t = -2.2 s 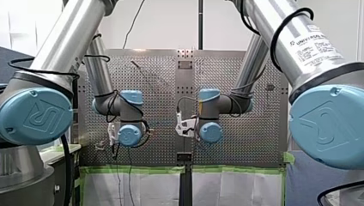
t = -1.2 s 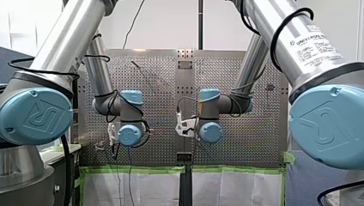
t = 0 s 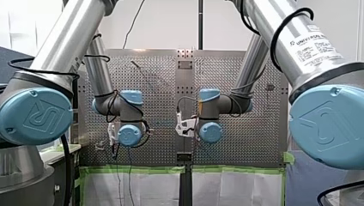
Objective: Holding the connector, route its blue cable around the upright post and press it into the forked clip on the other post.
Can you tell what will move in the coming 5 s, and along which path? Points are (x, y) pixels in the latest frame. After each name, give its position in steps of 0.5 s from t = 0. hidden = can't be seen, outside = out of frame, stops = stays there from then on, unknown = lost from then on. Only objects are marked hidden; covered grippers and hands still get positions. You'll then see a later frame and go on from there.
robot's right gripper: (195, 121) (195, 121) (195, 121) (195, 121) (195, 121) (195, 121) (195, 121) (194, 123) (192, 132) stops

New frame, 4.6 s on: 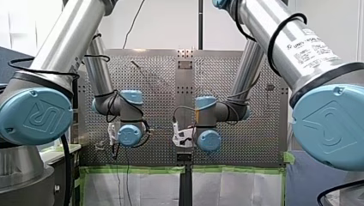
thin blue cable with connector: (135, 156) (135, 156) (137, 152) (138, 147) (136, 139) (132, 128) (127, 118) (124, 116) (121, 115) (118, 119) (116, 124)
robot's left gripper: (143, 125) (143, 126) (151, 118) (148, 109) (143, 94) (131, 75) (127, 54) (125, 48) (120, 49) (117, 52) (115, 57)
robot's right gripper: (192, 132) (192, 132) (192, 122) (195, 111) (197, 89) (197, 65) (191, 60) (186, 50) (185, 45) (181, 48) (180, 49)

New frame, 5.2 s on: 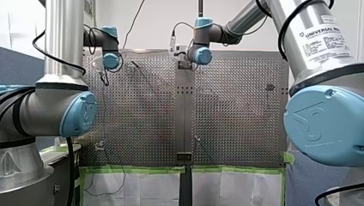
thin blue cable with connector: (116, 125) (117, 126) (119, 128) (122, 128) (124, 127) (126, 125) (129, 123) (133, 121) (137, 119) (142, 119) (143, 119)
robot's left gripper: (114, 57) (118, 66) (121, 71) (122, 77) (125, 78) (126, 78) (127, 79) (129, 84) stops
robot's right gripper: (179, 51) (178, 54) (177, 62) (175, 82) (173, 104) (176, 120) (180, 131) (184, 150) (190, 167) (201, 187) (207, 182)

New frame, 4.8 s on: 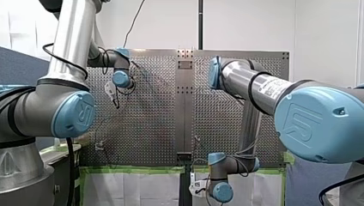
thin blue cable with connector: (143, 120) (144, 118) (144, 117) (145, 117) (145, 117) (146, 117) (146, 117) (146, 117) (146, 116) (145, 113) (145, 112)
robot's left gripper: (130, 84) (130, 84) (130, 85) (130, 86) (130, 86) (131, 87) (133, 89) (129, 87) (123, 82) (120, 59) (122, 35)
robot's right gripper: (206, 184) (211, 175) (218, 161) (221, 150) (226, 163) (227, 159) (223, 158) stops

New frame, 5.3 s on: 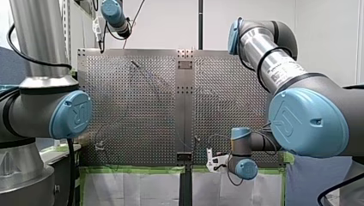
robot's left gripper: (125, 33) (128, 50) (124, 55) (125, 55) (126, 55) (128, 54) (139, 56) (149, 61) (153, 66) (150, 67) (150, 72)

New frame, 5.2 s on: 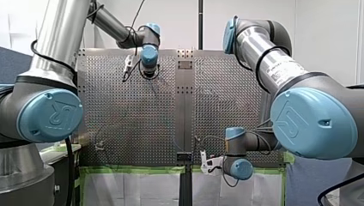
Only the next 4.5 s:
robot's left gripper: (150, 74) (147, 78) (152, 80) (157, 90) (156, 103) (155, 113) (158, 129) (163, 137) (170, 147) (176, 147)
robot's right gripper: (214, 161) (214, 160) (214, 161) (213, 161) (213, 161) (214, 161) (216, 160) (218, 158) (217, 157) (217, 154)

